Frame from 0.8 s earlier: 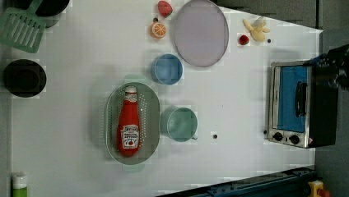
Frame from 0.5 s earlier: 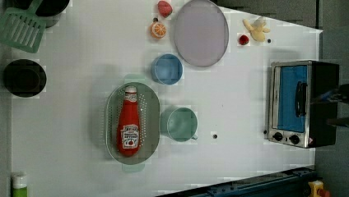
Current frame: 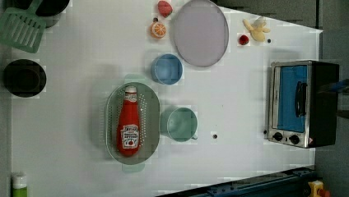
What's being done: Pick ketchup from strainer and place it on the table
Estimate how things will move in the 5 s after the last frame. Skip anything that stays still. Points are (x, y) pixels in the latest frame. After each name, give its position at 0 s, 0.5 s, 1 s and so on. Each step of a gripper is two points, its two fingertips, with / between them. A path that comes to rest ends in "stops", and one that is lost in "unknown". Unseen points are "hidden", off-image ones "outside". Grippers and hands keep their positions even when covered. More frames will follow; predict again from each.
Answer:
red ketchup bottle: (129, 125) (129, 125) (129, 125) (129, 125) (129, 125) (129, 125) (129, 124) (143, 118) (166, 108) (188, 100) (211, 99)
robot gripper: (318, 89)/(336, 113) (227, 119)/(238, 132) (160, 138)/(165, 145) (134, 141)/(138, 148) (125, 143)/(129, 148) (117, 137)/(123, 141) (119, 133)/(124, 136) (133, 125)/(138, 129) (156, 115)/(161, 119) (178, 106)/(184, 110) (203, 101)/(210, 109)

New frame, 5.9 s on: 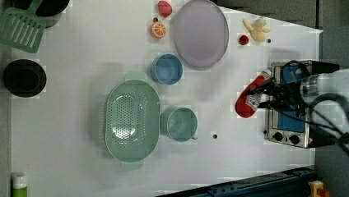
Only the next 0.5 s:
red ketchup bottle: (252, 95) (228, 101)
robot gripper: (248, 93)/(256, 106) (226, 96)/(238, 110)

